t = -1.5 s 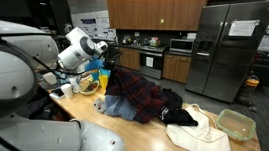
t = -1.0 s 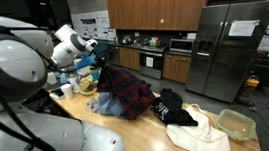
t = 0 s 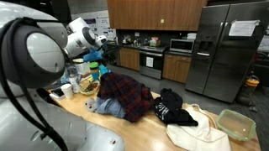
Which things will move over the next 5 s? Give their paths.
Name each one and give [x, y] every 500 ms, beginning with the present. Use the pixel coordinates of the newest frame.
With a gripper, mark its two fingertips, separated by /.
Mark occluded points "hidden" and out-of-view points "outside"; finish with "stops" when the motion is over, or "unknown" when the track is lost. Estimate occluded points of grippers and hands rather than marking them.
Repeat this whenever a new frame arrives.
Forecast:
gripper: [115, 65]/[106, 66] [130, 75]/[121, 72] [137, 91]/[130, 85] [136, 96]/[130, 87] [139, 98]/[133, 89] [144, 97]/[135, 90] [146, 95]/[134, 90] [145, 96]/[134, 91] [142, 98]/[134, 94] [139, 97]/[136, 95] [141, 89]/[141, 89]

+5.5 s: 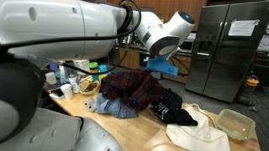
red plaid shirt: [133, 89] [137, 87] [143, 90] [148, 94] [153, 98] [158, 102] [157, 108] stops
gripper: [148, 73]/[148, 73] [151, 68]/[151, 68] [161, 70]/[160, 70] [166, 71]/[165, 71] [177, 69]/[177, 69] [189, 71]/[187, 70] [189, 73]/[181, 69] [171, 76]/[158, 72] [147, 76]/[134, 76] [131, 75]/[119, 78] [125, 72]/[115, 78]

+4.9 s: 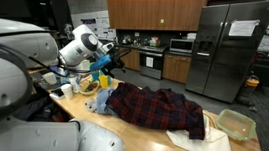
gripper: [125, 73]/[115, 78] [125, 72]/[116, 78] [131, 75]/[122, 81] [134, 82]/[125, 86] [123, 85]/[116, 88] [117, 84]/[110, 87] [119, 87]/[114, 89] [121, 85]/[117, 87] [126, 86]/[124, 88] [124, 86]/[122, 88] [121, 86]/[119, 88]

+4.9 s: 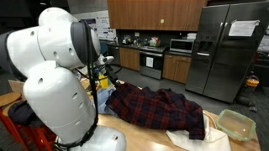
red plaid shirt: [156, 109] [156, 109] [156, 109] [155, 105] [152, 102] [150, 100] [148, 98] [148, 99] [148, 101] [150, 104] [150, 104]
gripper: [121, 86]/[119, 88] [122, 89]/[121, 90] [124, 88]/[124, 88] [133, 73]/[133, 73] [138, 57]/[137, 57] [131, 59]/[131, 59] [120, 62]/[120, 62] [117, 62]/[117, 62] [115, 60]/[114, 64] [116, 59]/[112, 67] [121, 71]/[113, 79]

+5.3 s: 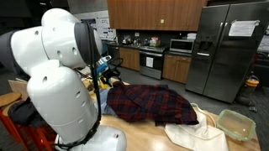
gripper: [121, 81]/[112, 86] [114, 88]/[104, 91] [109, 86]/[97, 89] [113, 80]/[103, 84] [116, 79]/[106, 83] [120, 81]/[112, 84] [122, 81]/[113, 84] [123, 83]/[113, 86] [122, 84]/[112, 87] [117, 84]/[107, 88] [115, 81]/[107, 86]

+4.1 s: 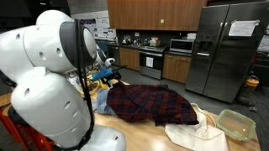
gripper: [121, 84]/[111, 87] [116, 83]/[107, 88] [116, 80]/[107, 85] [120, 79]/[112, 84] [123, 79]/[115, 84] [123, 79]/[115, 84] [120, 79]/[112, 84] [120, 81]/[112, 85] [120, 83]/[112, 88] [119, 82]/[112, 87] [125, 77]/[119, 84]

